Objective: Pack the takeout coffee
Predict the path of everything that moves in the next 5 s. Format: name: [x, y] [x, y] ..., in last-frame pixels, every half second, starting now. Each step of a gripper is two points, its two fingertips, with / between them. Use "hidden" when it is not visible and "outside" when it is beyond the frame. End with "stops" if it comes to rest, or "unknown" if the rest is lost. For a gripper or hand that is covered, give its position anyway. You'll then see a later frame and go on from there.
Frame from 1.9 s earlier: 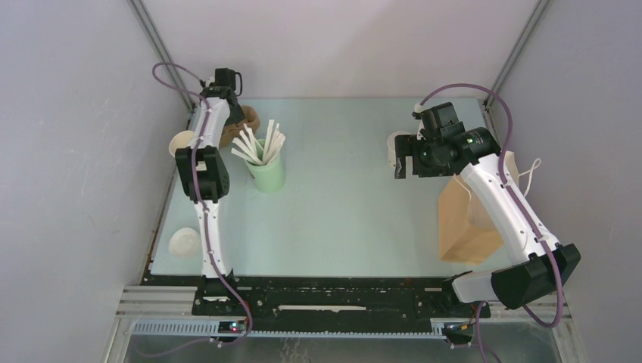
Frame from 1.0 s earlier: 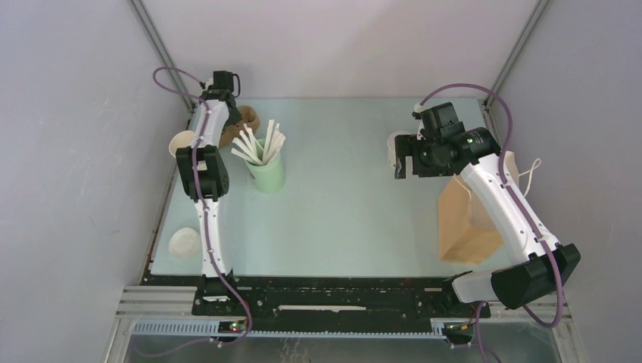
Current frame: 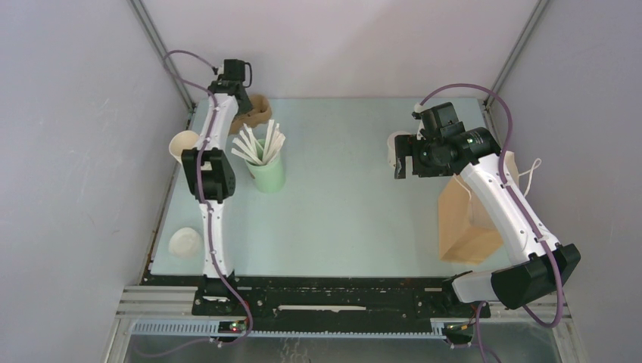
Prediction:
robot's left gripper: [235, 115]/[243, 112] [239, 128]/[249, 123] [240, 127]/[248, 123] [239, 125]/[246, 122] [225, 110]/[232, 105] [235, 118]/[241, 114] [237, 106]/[237, 106] [233, 114]/[246, 107] [237, 123]/[250, 117] stops

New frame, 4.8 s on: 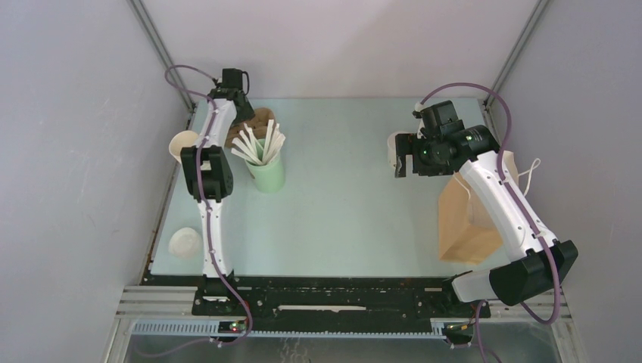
brown pulp cup carrier: [247, 126] [247, 126] [242, 114] [246, 112] [249, 117] [254, 122] [251, 113] [240, 108] [250, 110] [257, 99] [285, 73]
brown pulp cup carrier: [248, 129] [248, 129] [243, 118] [248, 116] [250, 121] [255, 126] [252, 118] [241, 114] [245, 129] [248, 139] [248, 139]
robot's left gripper: [238, 124]/[248, 119] [239, 125]/[247, 121] [232, 115]/[239, 110] [236, 108]/[243, 103] [234, 116]/[242, 111] [242, 120]/[249, 116] [236, 107]/[243, 104] [235, 107]/[241, 105] [238, 114]/[243, 111] [250, 99]/[254, 96] [272, 57]/[276, 55]

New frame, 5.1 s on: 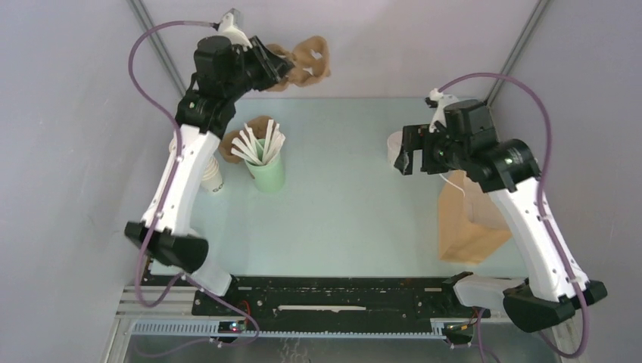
brown pulp cup carrier: [293, 66] [319, 117] [334, 161] [319, 179] [305, 169] [301, 167] [299, 166] [312, 175] [323, 168] [313, 171] [312, 161]
robot's left gripper: [287, 66]/[291, 64] [324, 133]/[328, 134] [322, 157]/[325, 159] [310, 174]/[313, 177] [294, 166]/[299, 168] [289, 165]/[295, 166] [289, 162]/[294, 163] [257, 157]/[282, 152] [277, 176]/[289, 170] [281, 173]/[281, 173] [280, 164]/[280, 164]
robot's right gripper: [398, 163]/[429, 160] [455, 162]/[492, 164] [462, 163]/[501, 173] [425, 156]/[453, 166] [328, 168]/[350, 177] [322, 164]/[338, 169] [329, 172]/[332, 172] [355, 173]/[355, 173] [366, 168]/[366, 168] [357, 164]/[368, 166] [319, 160]/[343, 162]

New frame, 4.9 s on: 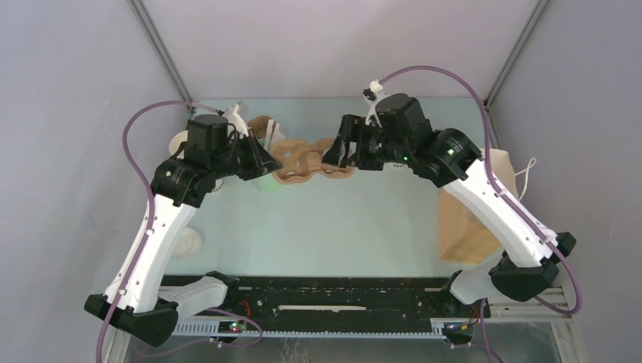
brown pulp cup carrier: [312, 160] [315, 163] [317, 163] [318, 163] [348, 155] [449, 144] [520, 161] [530, 168] [487, 165] [394, 186] [376, 243]
brown paper bag with white handles: [478, 208] [478, 208] [478, 208] [478, 208] [478, 208] [478, 208] [478, 208] [478, 208] [408, 195] [313, 207] [317, 228]
robot's left gripper: [280, 165]/[280, 165] [283, 165]/[283, 165] [285, 166]/[285, 166] [284, 167]/[285, 167] [271, 164]/[292, 160] [321, 163]/[340, 161] [414, 168]/[430, 162] [449, 162]/[449, 162] [390, 149]/[390, 149] [355, 180]/[355, 180] [337, 203]/[337, 203]
robot's right gripper: [325, 158]/[348, 160] [305, 167]/[328, 168] [310, 161]/[329, 162] [312, 162]/[325, 162] [333, 153]/[345, 153] [466, 146]/[477, 148] [523, 164]/[533, 166] [529, 171]/[538, 173] [487, 167]/[498, 166] [389, 187]/[396, 178] [380, 247]/[380, 236]

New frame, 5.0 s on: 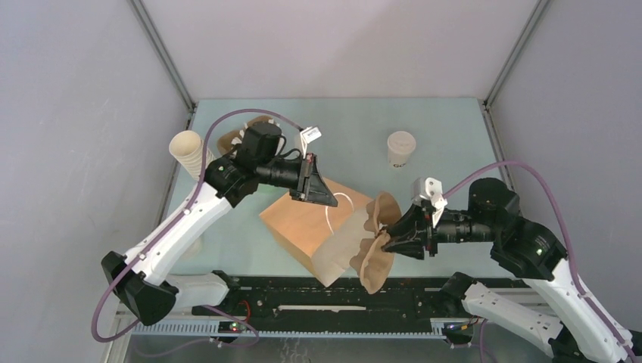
brown pulp cup carrier: [377, 243] [361, 252] [358, 247] [349, 236] [347, 229] [344, 221] [342, 218] [338, 222] [335, 226] [333, 230] hidden
brown paper bag with white handles: [317, 228] [318, 227] [317, 226] [313, 223] [314, 216] [315, 209] [314, 207] [310, 212] [307, 218] [312, 231] [320, 238]
robot's left gripper: [337, 203]/[337, 203] [334, 200]/[334, 200] [334, 199]/[334, 199] [335, 197]/[335, 197] [336, 195]/[336, 195] [336, 196]/[336, 196] [338, 198]/[338, 198] [343, 204]/[343, 204] [349, 200]/[349, 200] [354, 196]/[354, 196] [357, 194]/[357, 194]
robot's right gripper: [381, 246]/[381, 234] [365, 258]/[365, 248] [362, 252]/[363, 241] [350, 242]/[352, 232] [350, 239]/[352, 228] [343, 226]/[347, 216] [349, 221]/[353, 210] [349, 224]/[353, 215] [338, 231]/[343, 222] [335, 233]/[339, 221] [332, 233]/[335, 218]

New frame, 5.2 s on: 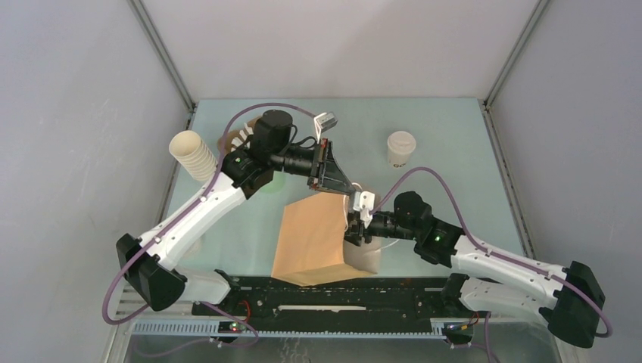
brown pulp cup carrier: hidden hidden hidden hidden hidden [372, 203] [347, 194] [336, 199] [329, 206] hidden hidden
brown paper bag with white handles: [324, 239] [329, 238] [330, 238] [335, 230] [360, 193] [368, 188] [350, 190] [340, 192] [327, 199] [301, 209] [271, 220]
robot's left gripper: [357, 193]/[357, 193] [348, 198]/[348, 198] [347, 200]/[347, 200] [344, 198]/[344, 198] [300, 177]/[300, 177] [316, 187]/[316, 187] [311, 178]/[311, 178] [299, 200]/[299, 200] [277, 237]/[277, 237] [281, 204]/[281, 204] [317, 156]/[317, 156]
robot's right gripper: [330, 232]/[332, 218] [375, 219]/[391, 204] [391, 228]/[420, 232] [397, 216]/[398, 216] [362, 159]/[362, 159] [371, 159]/[371, 159] [372, 149]/[372, 149] [360, 152]/[361, 151] [332, 173]/[332, 173] [343, 156]/[343, 156] [364, 175]/[368, 175]

